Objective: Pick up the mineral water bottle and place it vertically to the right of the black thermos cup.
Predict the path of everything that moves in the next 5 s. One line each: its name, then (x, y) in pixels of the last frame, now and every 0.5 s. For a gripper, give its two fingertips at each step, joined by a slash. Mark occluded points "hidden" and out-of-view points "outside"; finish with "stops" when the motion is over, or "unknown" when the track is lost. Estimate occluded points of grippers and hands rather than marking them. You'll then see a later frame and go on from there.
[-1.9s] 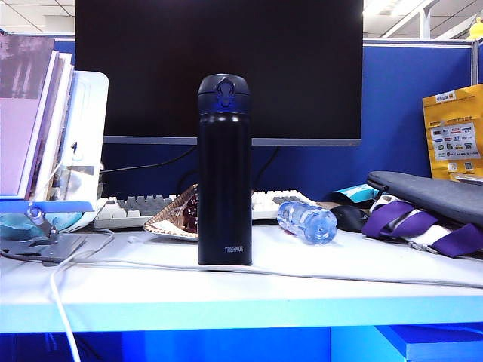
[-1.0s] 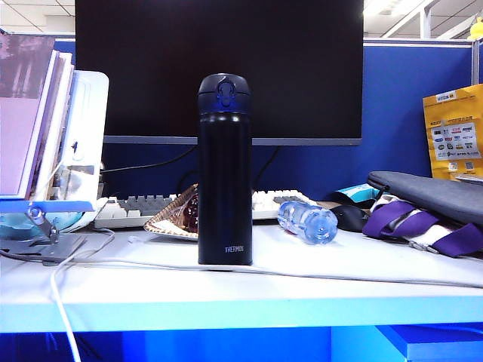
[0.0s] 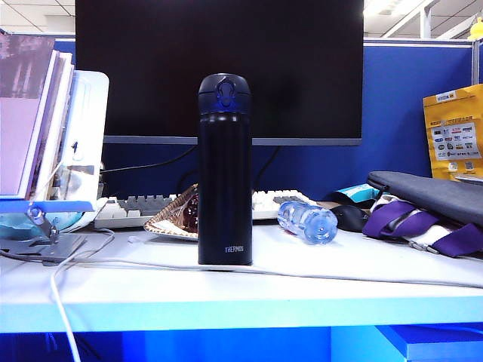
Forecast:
clear mineral water bottle: (306, 222) (306, 222) (306, 222) (306, 222) (306, 222) (306, 222) (307, 221) (312, 220) (316, 212) (307, 155) (311, 76)
robot's right gripper: outside outside/(377, 15) (324, 25)/(367, 34) (290, 72)/(329, 70) (272, 156)/(308, 150) (273, 192)/(308, 181) (273, 206)/(306, 193) (283, 218)/(315, 203) (292, 217)/(311, 208) (281, 131)/(300, 124) (293, 41)/(315, 37)

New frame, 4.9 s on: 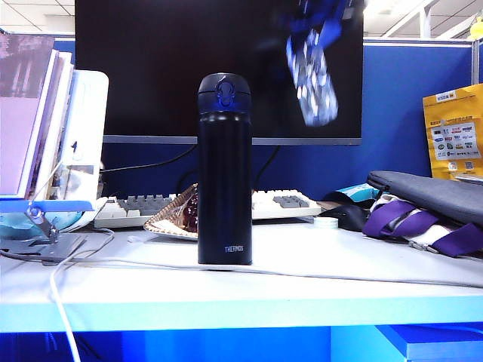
clear mineral water bottle: (311, 76) hidden hidden hidden (337, 25) (329, 87) (314, 133) (296, 165) (284, 187) stops
robot's right gripper: (291, 55)/(313, 51) outside outside outside outside (321, 47)/(350, 53) (299, 119)/(327, 122) (265, 142)/(293, 145) (268, 155)/(297, 156) stops

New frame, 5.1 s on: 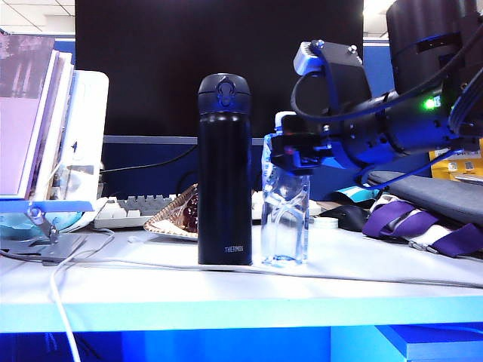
robot's right gripper: (270, 156)/(302, 155) (262, 133)/(307, 133) (266, 87)/(312, 92) outside outside outside outside outside outside outside outside

